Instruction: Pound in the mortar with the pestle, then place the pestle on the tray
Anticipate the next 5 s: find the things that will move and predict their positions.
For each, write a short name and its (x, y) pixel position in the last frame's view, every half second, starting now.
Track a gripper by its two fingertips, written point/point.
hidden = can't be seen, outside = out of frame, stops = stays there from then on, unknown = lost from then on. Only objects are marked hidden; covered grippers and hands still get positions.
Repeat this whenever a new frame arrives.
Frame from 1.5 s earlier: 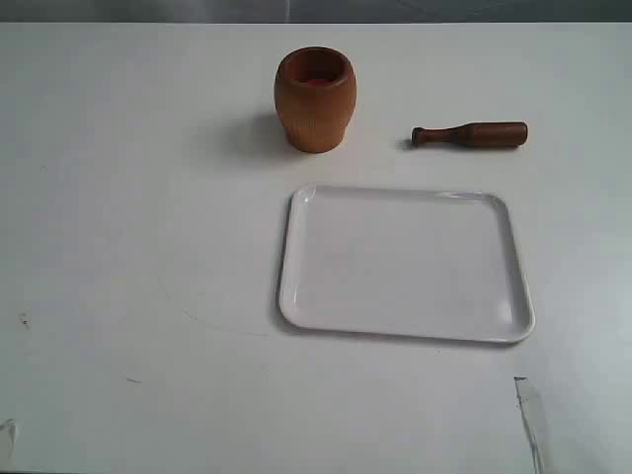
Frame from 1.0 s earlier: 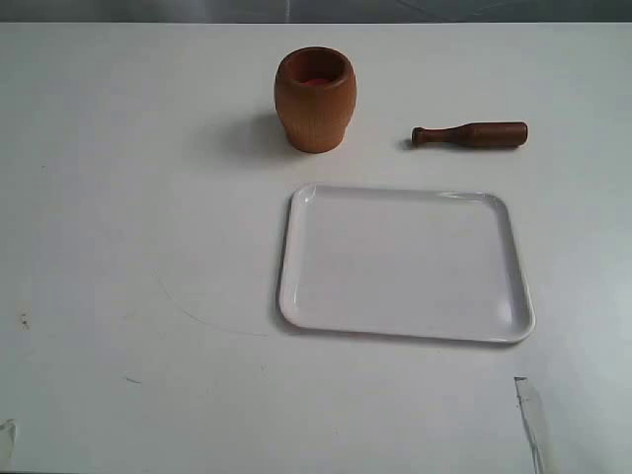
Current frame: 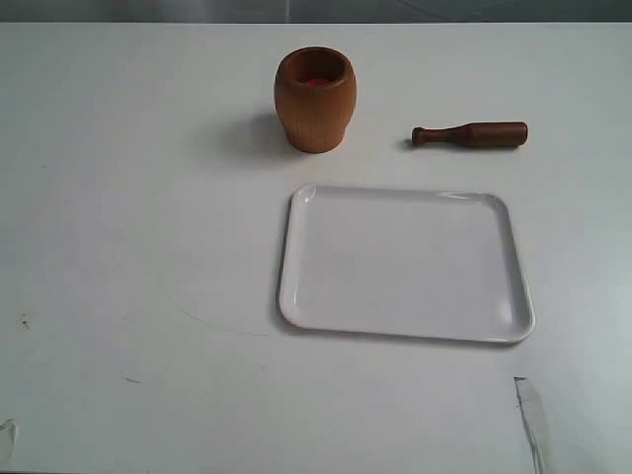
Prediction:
robot's right gripper: outside outside outside outside outside (504, 77)/(504, 77) (468, 92)/(468, 92) (448, 130)/(462, 96) (428, 154)/(434, 117) (432, 155)/(437, 124) (439, 143)/(441, 131)

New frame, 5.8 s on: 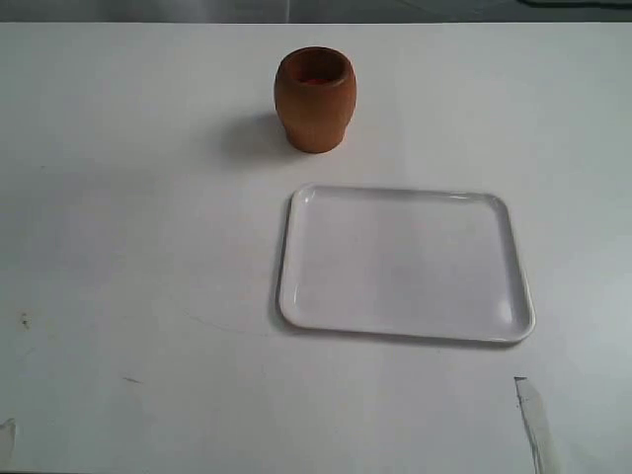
brown wooden pestle: hidden (350, 8) hidden (389, 39) (380, 54) (442, 84) (378, 19) (340, 23) (324, 50) hidden (325, 30)
robot's right gripper: outside outside outside (290, 10)/outside outside (389, 88)/(404, 78) outside outside outside outside outside

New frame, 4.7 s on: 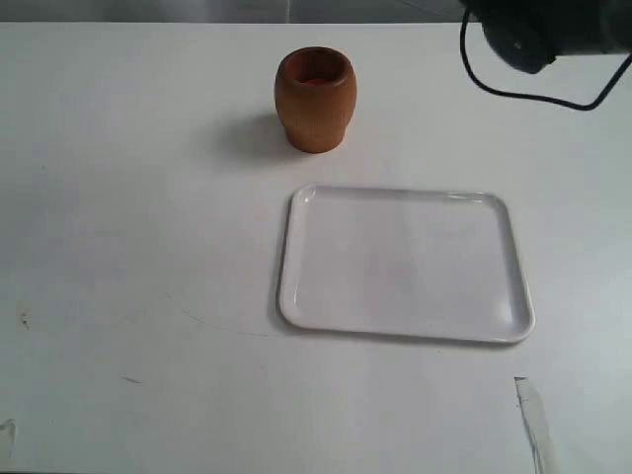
brown wooden pestle: hidden (324, 29) (322, 35) (322, 50) hidden hidden (318, 30) (338, 21) (384, 67) (431, 201) (440, 257)
robot's right gripper: outside (311, 6)/(324, 2) outside (306, 11)/(319, 6) outside outside (304, 6)/(317, 1) outside (327, 16)/(341, 4) (386, 171)/(399, 161) (394, 244)/(406, 236)

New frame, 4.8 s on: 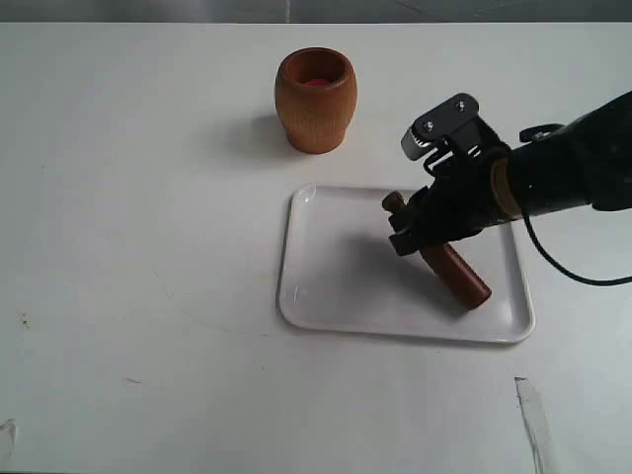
brown wooden pestle: (438, 252) (441, 264) (449, 259) (465, 247) (477, 238) stops
robot's right gripper: (392, 223)/(404, 214) (394, 242)/(406, 235) (386, 219)/(417, 201) outside outside outside outside outside outside outside outside

